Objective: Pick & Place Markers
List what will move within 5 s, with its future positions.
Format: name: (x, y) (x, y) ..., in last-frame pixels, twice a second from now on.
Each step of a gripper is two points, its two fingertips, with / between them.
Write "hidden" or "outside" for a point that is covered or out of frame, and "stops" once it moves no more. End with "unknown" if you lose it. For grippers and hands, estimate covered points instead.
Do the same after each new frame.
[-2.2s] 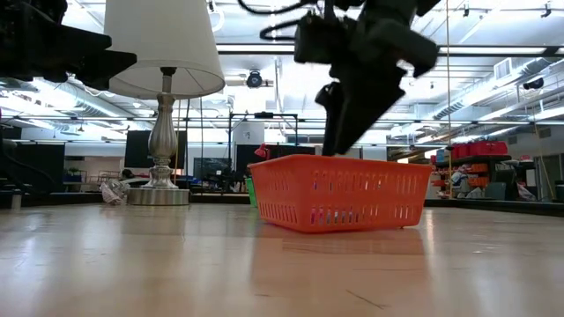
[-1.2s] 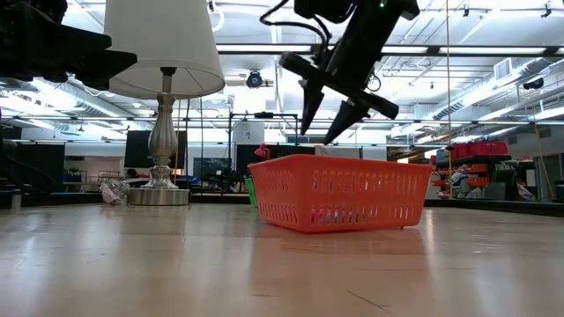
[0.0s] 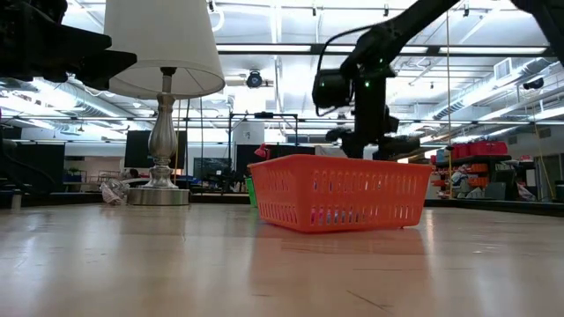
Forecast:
green marker: hidden hidden hidden hidden hidden hidden (333, 153) (318, 149) (310, 123) (331, 87) (321, 128)
right gripper: (358, 175)/(383, 178) (354, 194)/(377, 196) (355, 203)/(375, 205) (360, 203)/(369, 204) (366, 185)/(375, 185) (356, 162)/(363, 162) (330, 155)/(333, 156) (317, 151)/(321, 151) (309, 125)/(315, 127) (329, 93)/(340, 94) (319, 131)/(331, 135)

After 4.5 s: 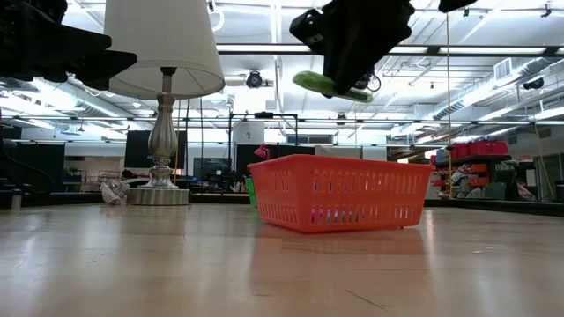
green marker: (331, 87) (321, 128) hidden hidden hidden hidden hidden hidden hidden hidden hidden
right gripper: (329, 93)/(340, 94) (319, 131)/(331, 135) (316, 176)/(329, 180) (330, 203)/(346, 205) (324, 202)/(361, 205) (304, 124)/(326, 124) (285, 45)/(295, 57) (308, 27)/(313, 44) (361, 49)/(364, 63) (396, 83)/(397, 94) (411, 86)/(412, 97)

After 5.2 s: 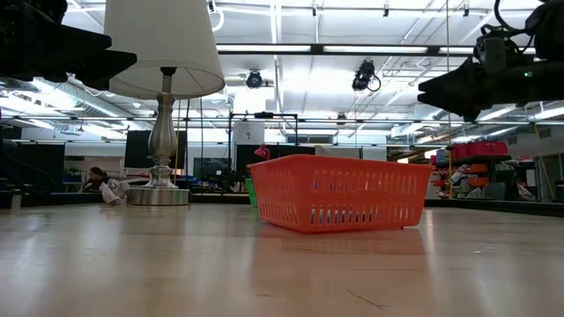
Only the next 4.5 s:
right gripper: (418, 87)/(418, 98) (428, 94)/(426, 104) (429, 85)/(427, 97) stops

